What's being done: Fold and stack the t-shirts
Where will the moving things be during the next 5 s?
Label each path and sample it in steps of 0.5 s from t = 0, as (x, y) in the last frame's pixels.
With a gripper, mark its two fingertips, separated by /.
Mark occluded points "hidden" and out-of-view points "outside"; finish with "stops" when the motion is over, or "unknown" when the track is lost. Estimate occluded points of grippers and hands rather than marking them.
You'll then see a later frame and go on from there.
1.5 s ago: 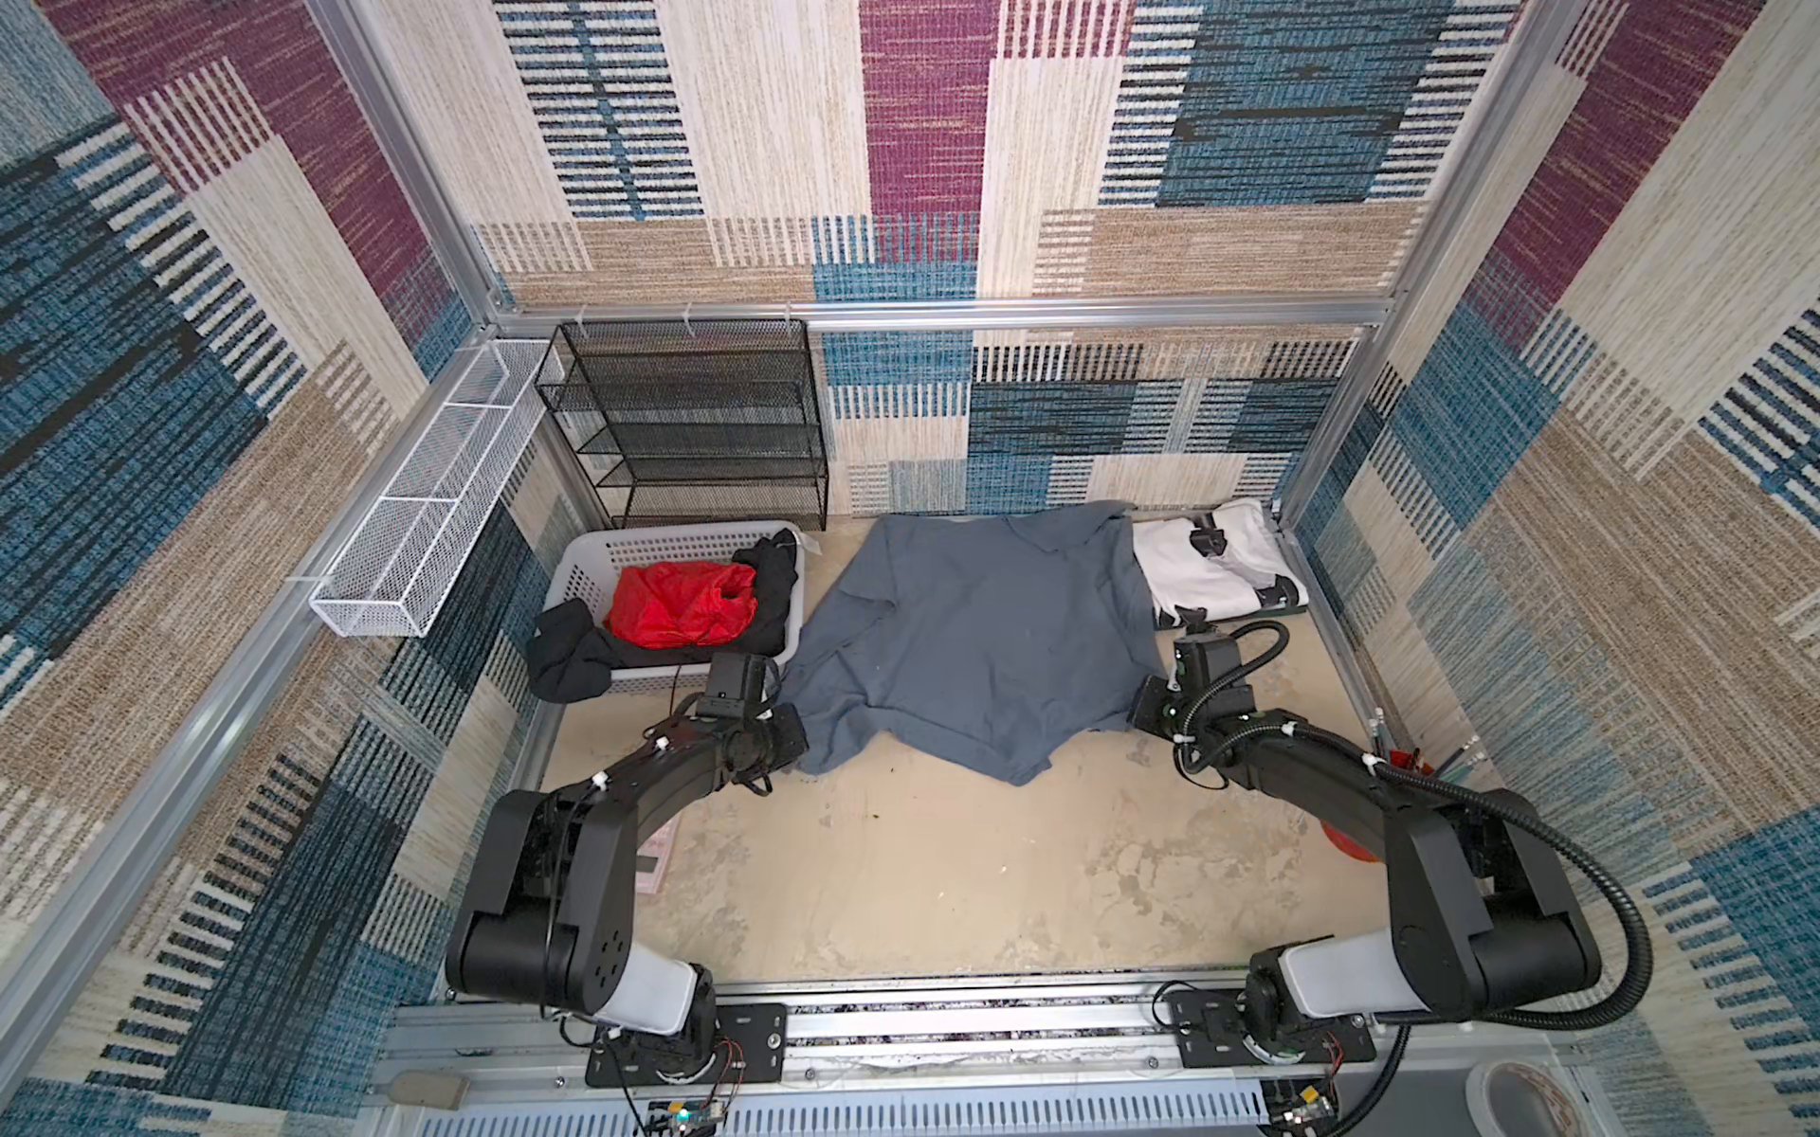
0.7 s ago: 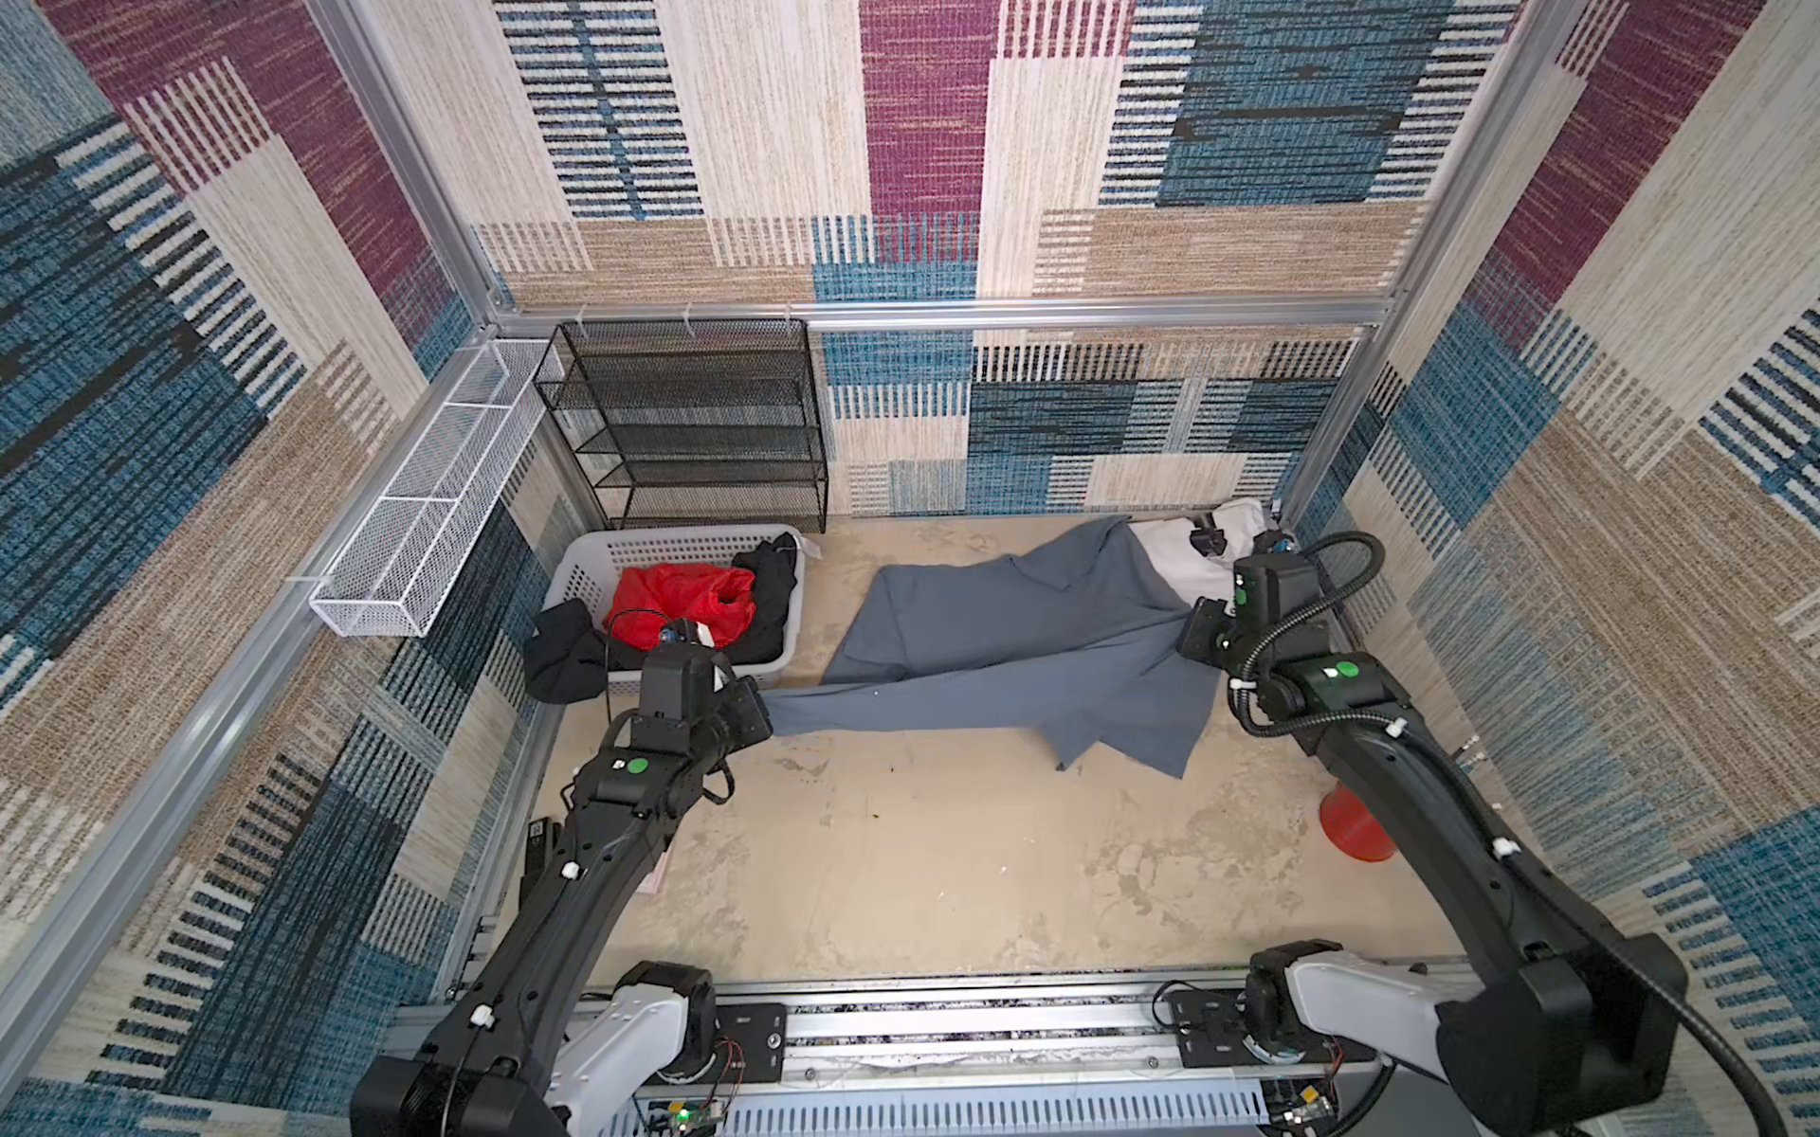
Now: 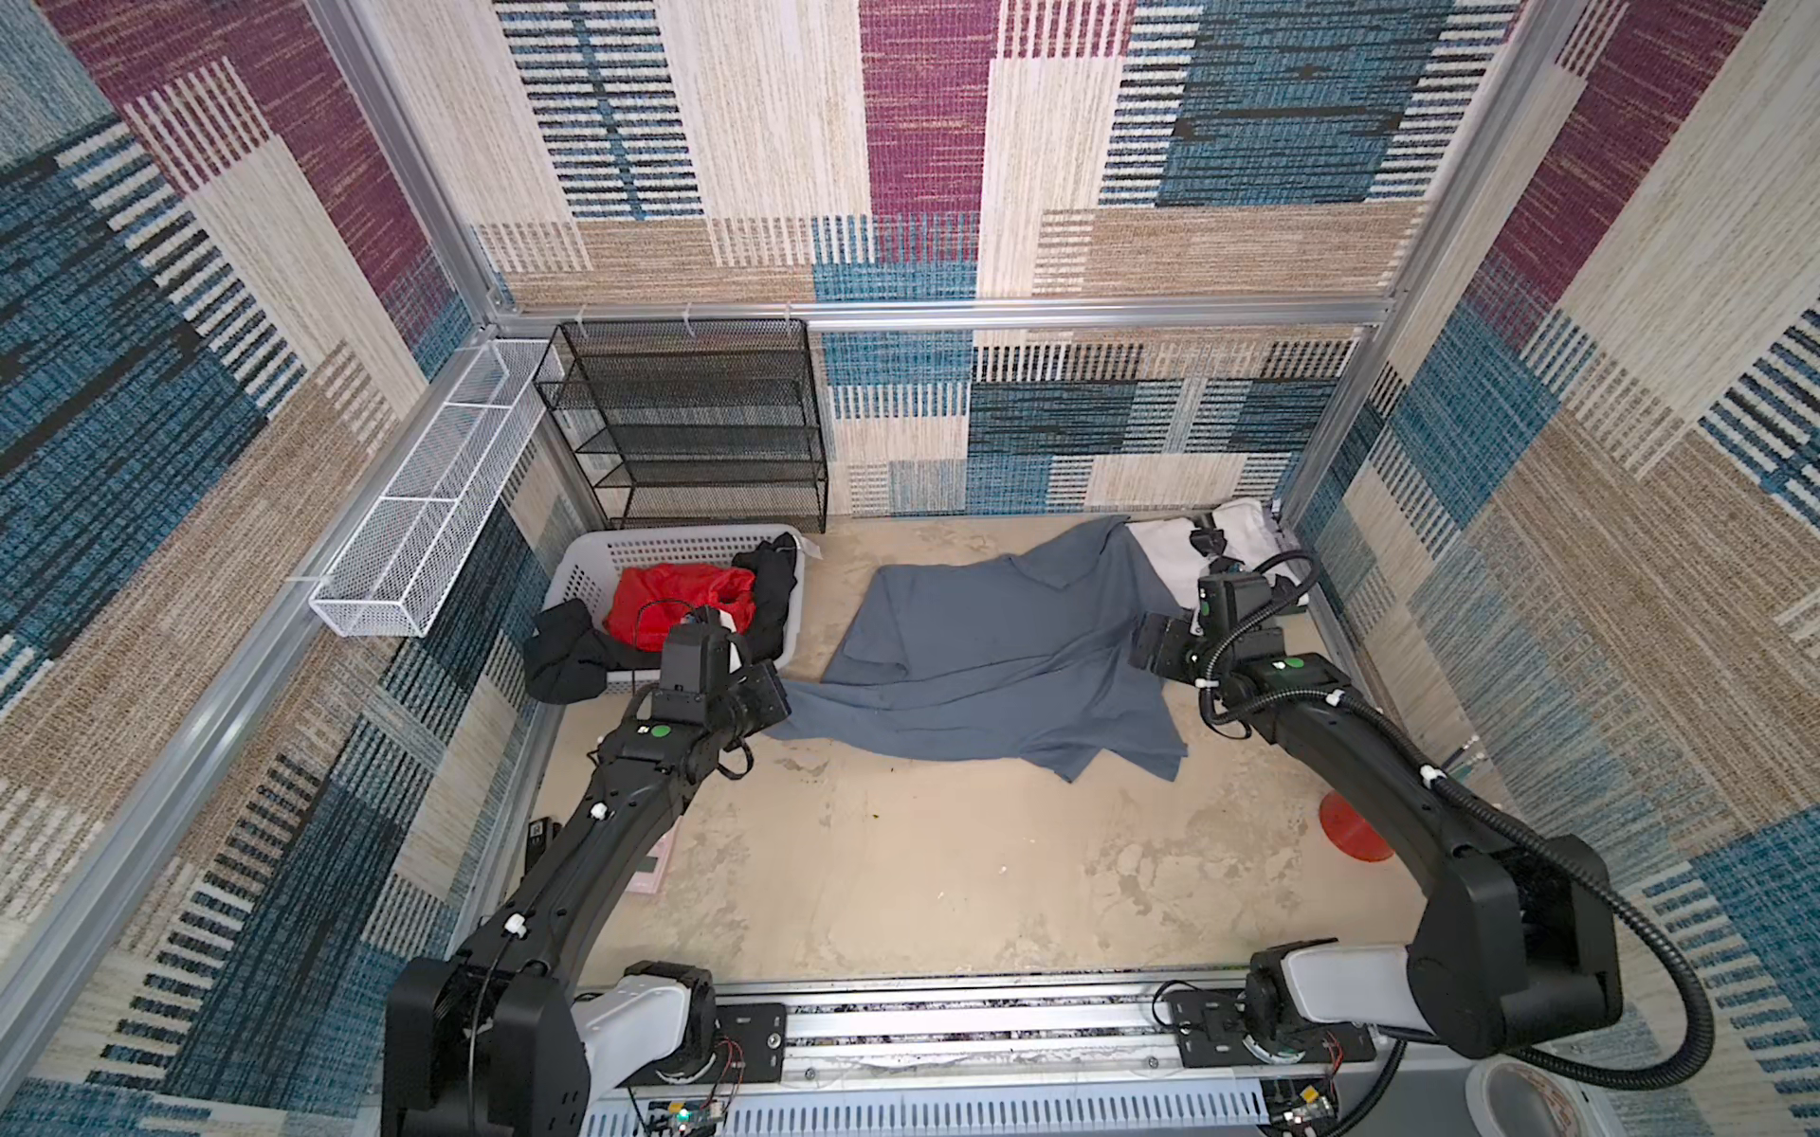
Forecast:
gray-blue t-shirt: (1010, 654) (1010, 656) (1010, 658) (1010, 674) (1010, 704) stops
left gripper: (782, 694)/(785, 702) (782, 697)/(785, 705) (782, 700)/(785, 709) (778, 733)/(781, 742) (770, 785)/(774, 799) (766, 733)/(778, 770) (779, 707)/(792, 748) (797, 688)/(809, 726) (808, 677)/(820, 713) stops
right gripper: (1143, 642)/(1140, 651) (1160, 669)/(1157, 677) (1176, 695)/(1173, 703) (1194, 737)/(1191, 746) (1202, 769)/(1197, 782) (1170, 664)/(1155, 696) (1124, 612)/(1110, 644) (1076, 574)/(1065, 600) (1044, 549)/(1037, 571) stops

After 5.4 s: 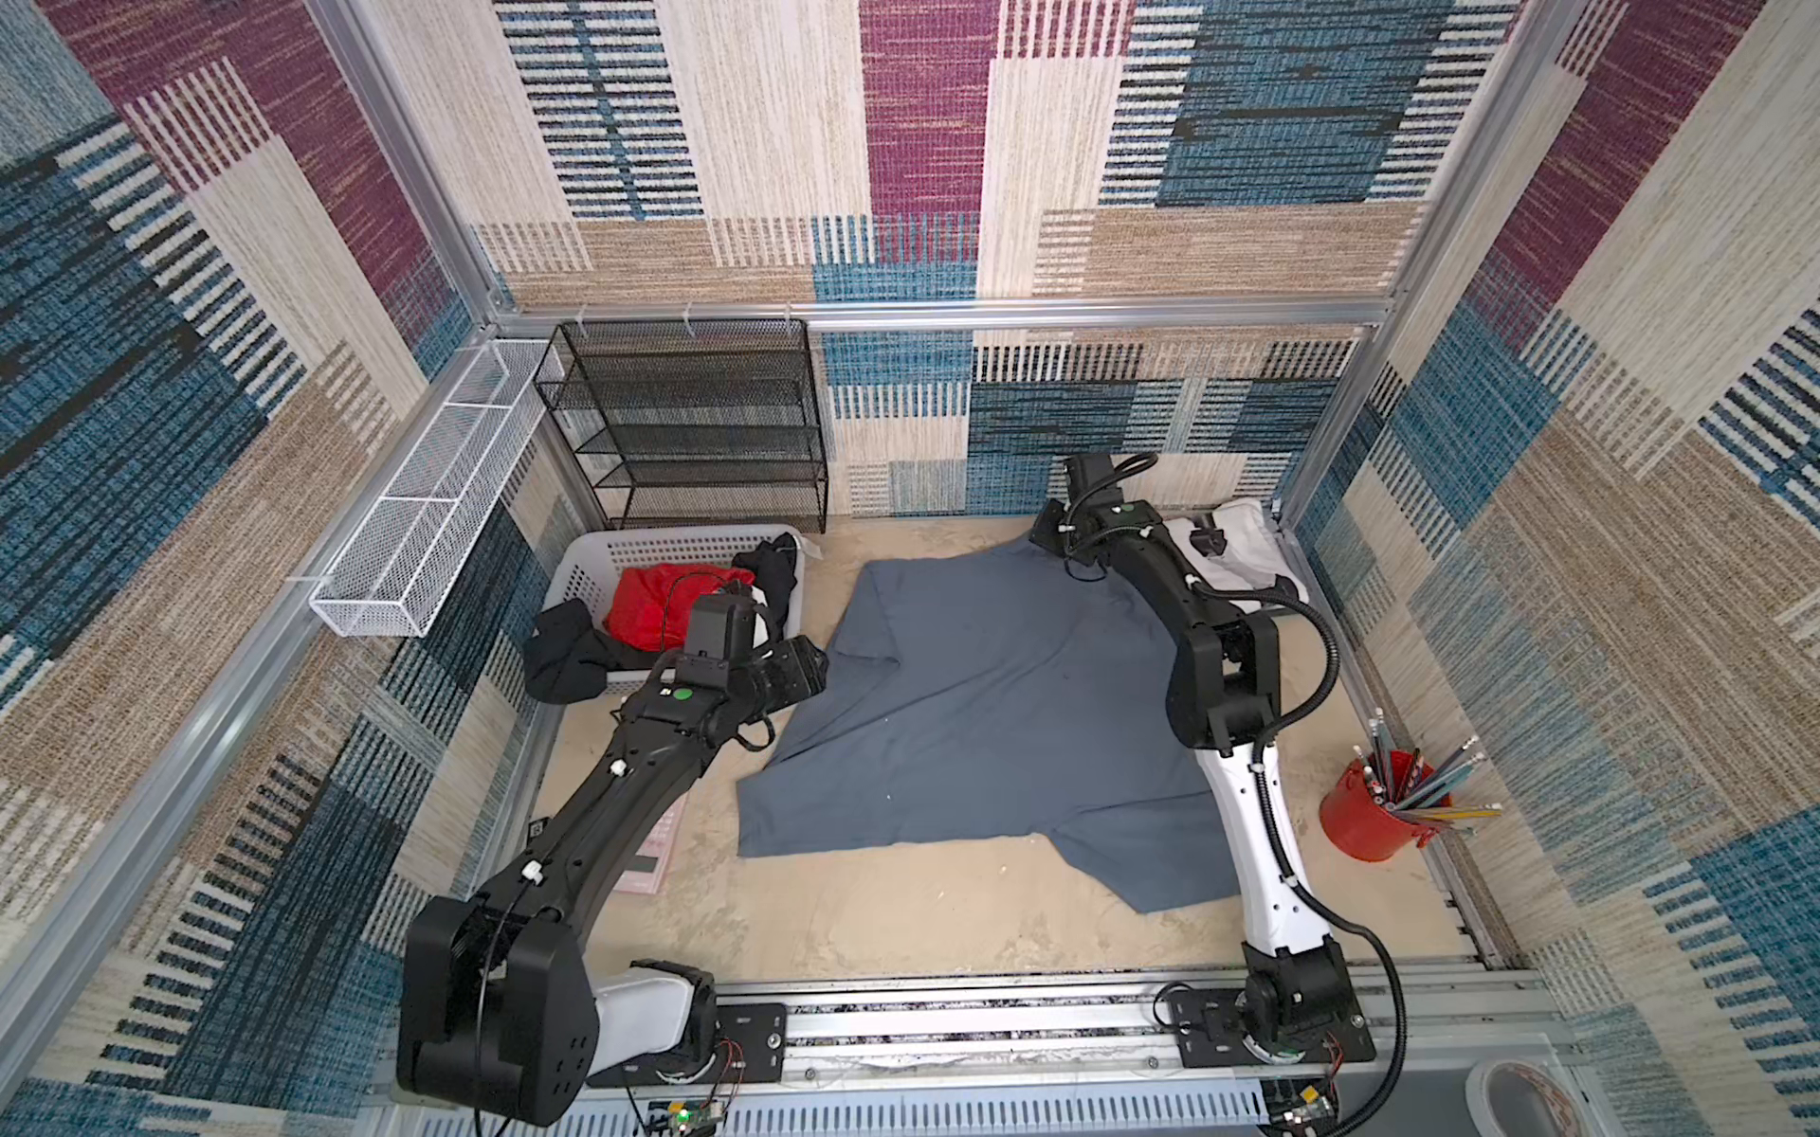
left gripper: (816, 645)/(825, 682) (862, 614)/(870, 651) (864, 597)/(873, 634) (867, 605)/(867, 642) (867, 605)/(867, 642) (867, 605)/(864, 642) (867, 601)/(867, 638) (865, 606)/(864, 642) (867, 608)/(864, 639) (865, 608)/(862, 624) (864, 611)/(862, 623)

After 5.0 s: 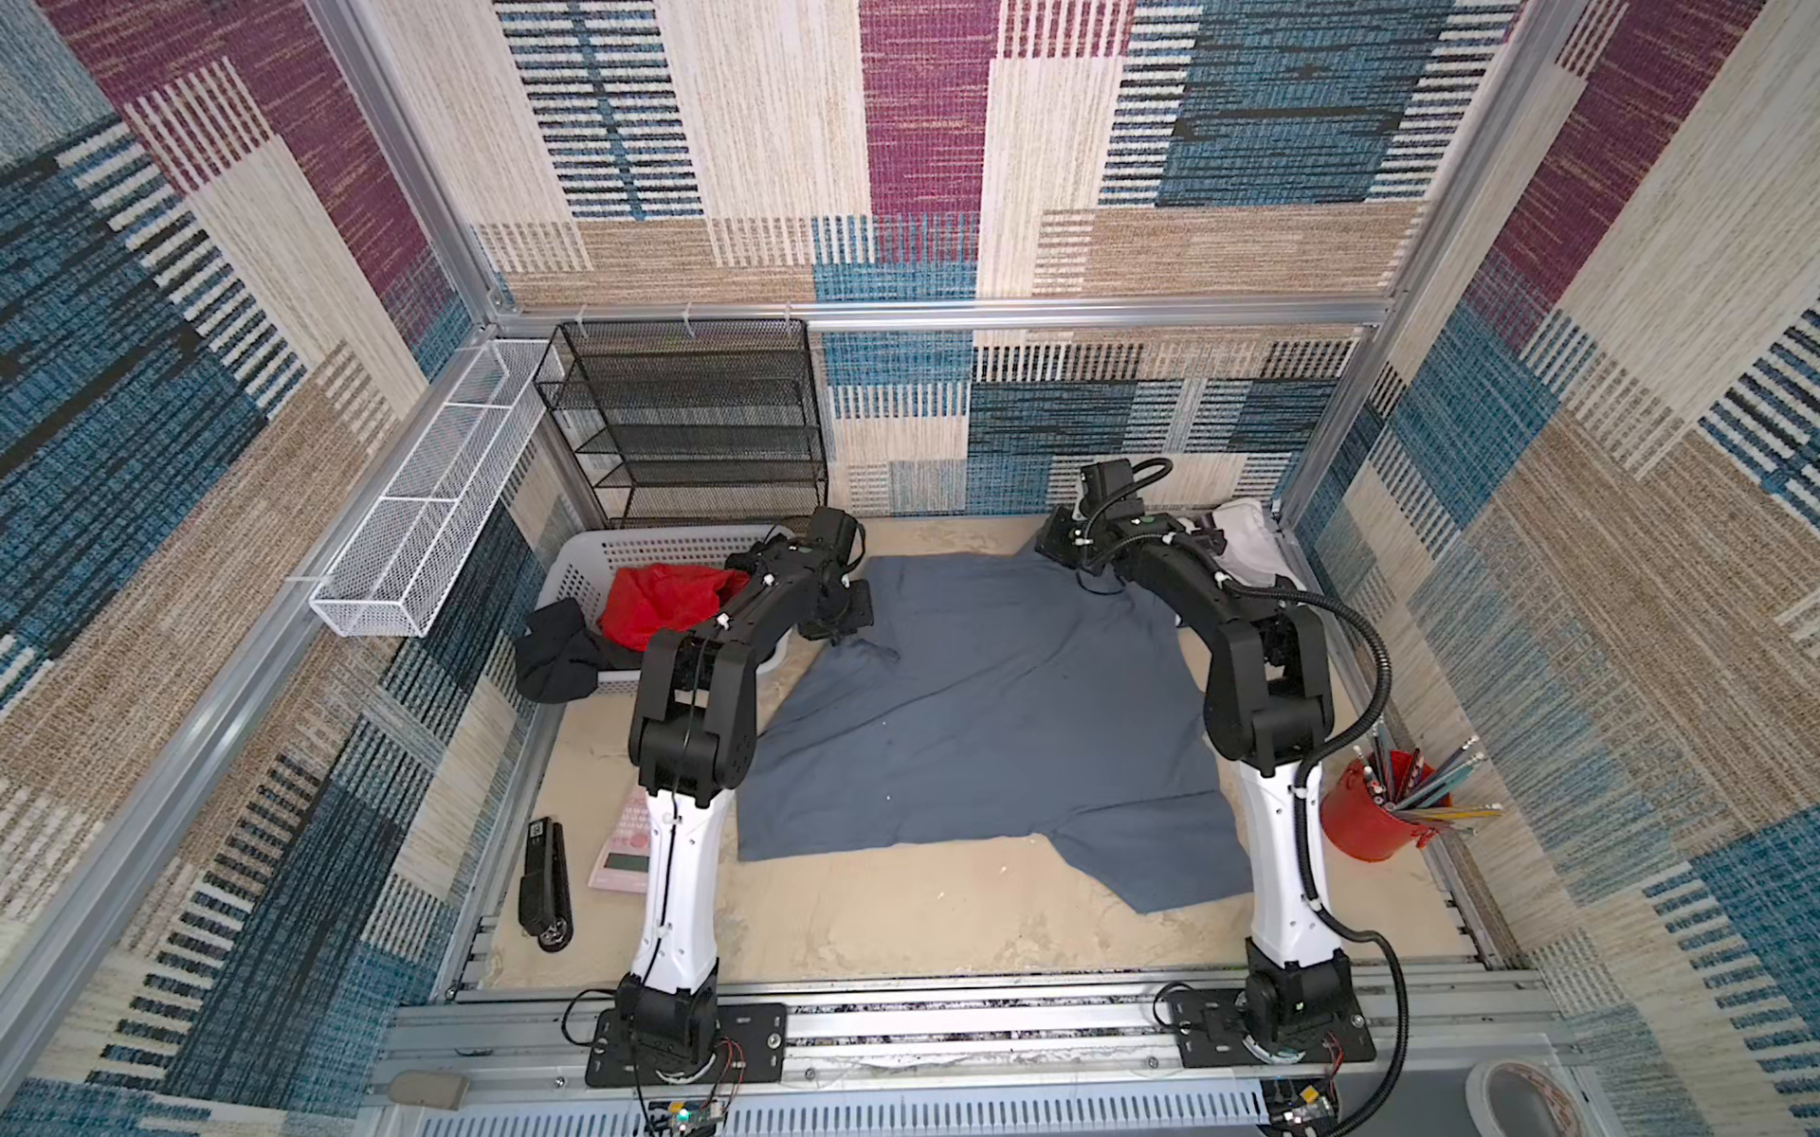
left gripper: (864, 611)/(862, 623) (867, 608)/(864, 620) (870, 603)/(867, 615) (873, 603)/(870, 614) (851, 558)/(846, 565) (838, 544)/(832, 550) (829, 515)/(823, 521) (832, 513)/(827, 518) (838, 536)/(832, 541) (835, 554)/(829, 559) (837, 571)/(832, 577)
right gripper: (1044, 540)/(1041, 551) (1041, 537)/(1038, 549) (1041, 542)/(1038, 554) (1041, 543)/(1038, 554) (1051, 518)/(1048, 530) (1072, 514)/(1069, 526) (1084, 505)/(1081, 517) (1088, 509)/(1085, 521) (1093, 530)/(1090, 541) (1102, 566)/(1099, 577) (1109, 597)/(1106, 608)

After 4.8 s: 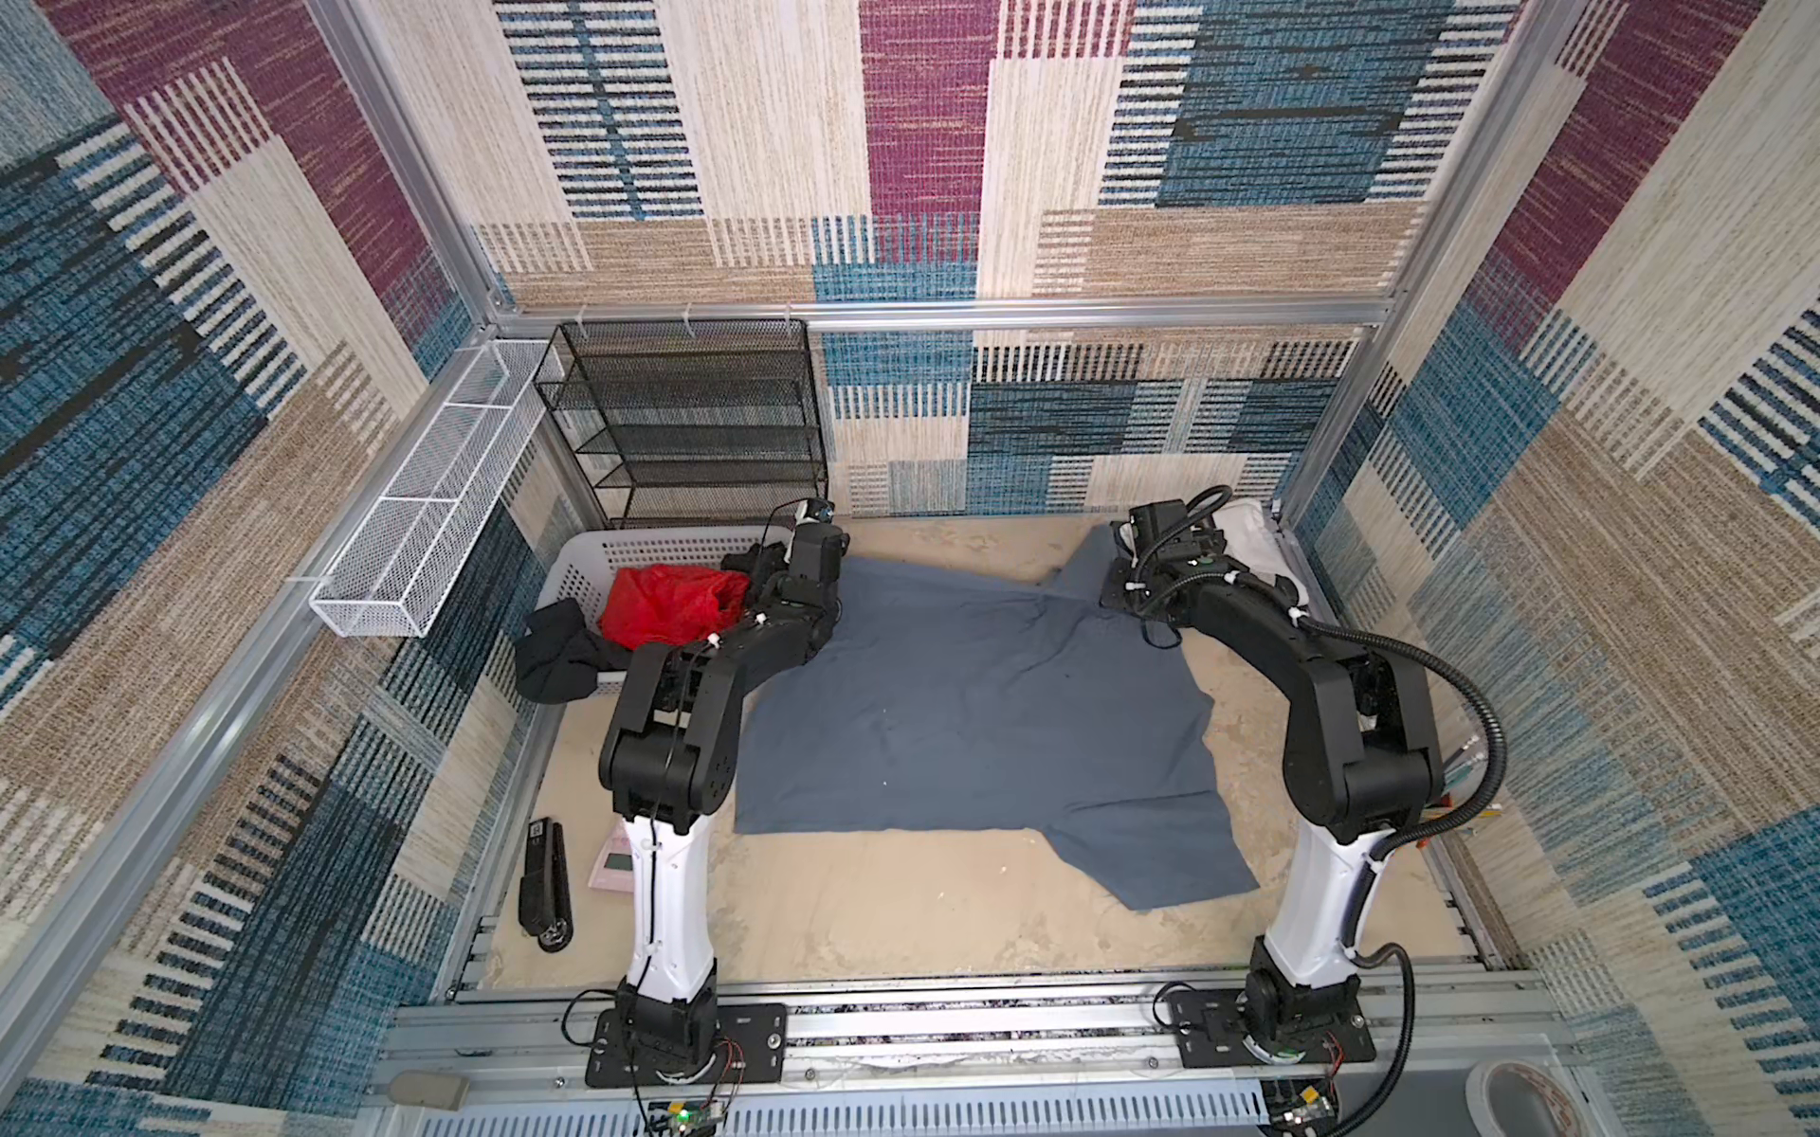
white laundry basket: (665, 603) (665, 603) (665, 603) (679, 587) (675, 613) (665, 642) stops
left gripper: (833, 566)/(828, 571) (844, 579)/(838, 585) (855, 592)/(849, 598) (854, 610)/(848, 615) (847, 603)/(841, 609) (843, 585)/(831, 593) (845, 574)/(823, 586) (862, 574)/(840, 585) (885, 601)/(862, 613) (843, 625)/(830, 654) (830, 611)/(822, 651)
right gripper: (1109, 591)/(1106, 603) (1108, 605)/(1105, 616) (1106, 618)/(1103, 629) (1104, 631)/(1101, 643) (1102, 634)/(1099, 645) (1102, 624)/(1099, 636) (1106, 614)/(1103, 626) (1116, 611)/(1113, 623) (1125, 621)/(1120, 642) (1114, 600)/(1106, 628) (1106, 594)/(1095, 628)

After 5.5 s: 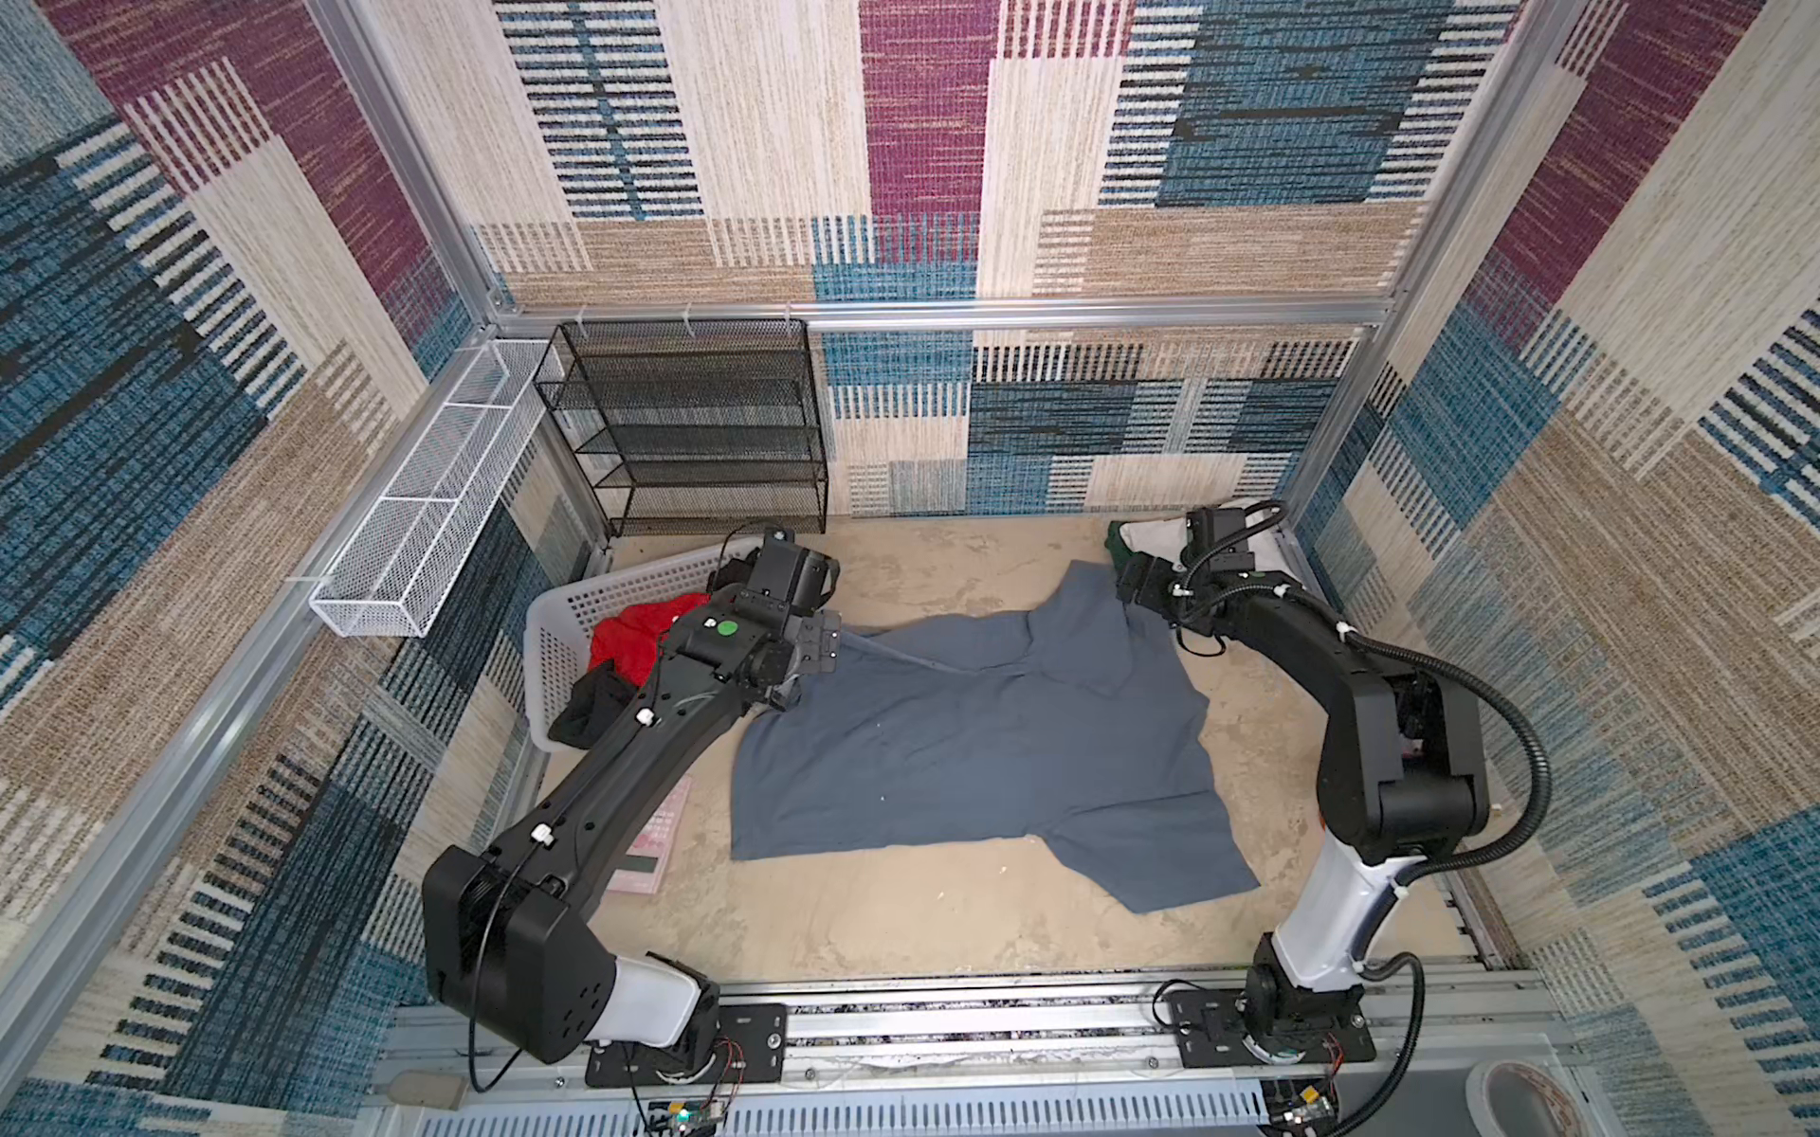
left gripper: (839, 628)/(830, 668) (845, 643)/(837, 683) (850, 653)/(844, 692) (854, 652)/(848, 692) (864, 631)/(858, 673) (855, 638)/(852, 670) (836, 651)/(836, 663) (826, 653)/(829, 667) (820, 632)/(826, 656) (821, 628)/(828, 663) (842, 671)/(846, 705)
right gripper: (1129, 560)/(1118, 594) (1107, 529)/(1090, 563) (1071, 534)/(1062, 568) (1075, 551)/(1072, 570) (1112, 546)/(1112, 558) (1115, 552)/(1115, 563) (1117, 556)/(1117, 567) (1156, 576)/(1153, 587) (1168, 586)/(1165, 597) stops

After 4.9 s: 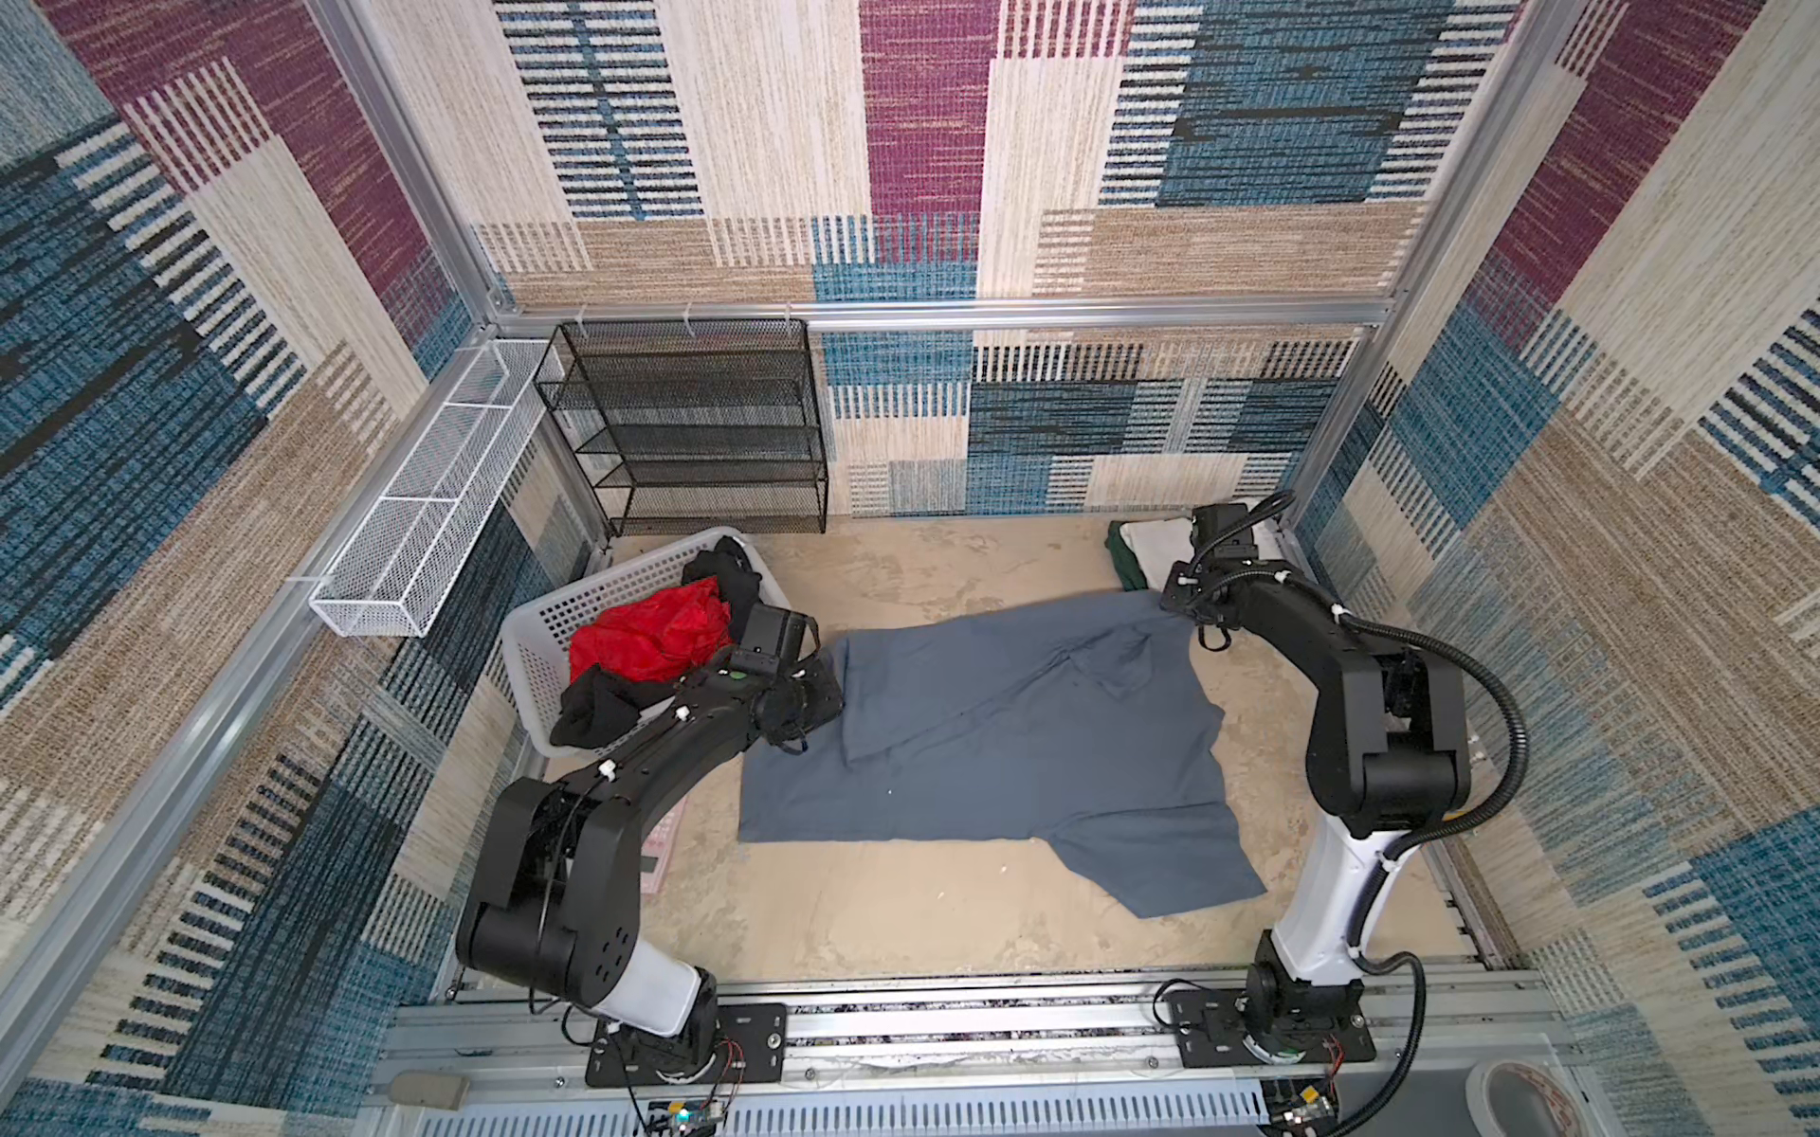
red t-shirt: (648, 631) (648, 631) (648, 631) (648, 631) (646, 630) (638, 629) (626, 632) (620, 640) stops
left gripper: (833, 674)/(839, 711) (853, 657)/(855, 684) (850, 657)/(850, 668) (848, 662)/(848, 673) (841, 659)/(841, 671) (828, 637)/(828, 648) (824, 602)/(824, 613) (834, 589)/(836, 608) (856, 594)/(862, 628) (860, 649)/(866, 682) (850, 650)/(855, 681)
right gripper: (1169, 591)/(1166, 603) (1167, 598)/(1165, 610) (1174, 603)/(1172, 614) (1174, 604)/(1172, 616) (1174, 602)/(1172, 613) (1176, 596)/(1173, 607) (1179, 593)/(1176, 604) (1183, 596)/(1176, 615) (1189, 605)/(1174, 640) (1151, 634)/(1139, 663) (1151, 634)/(1141, 663)

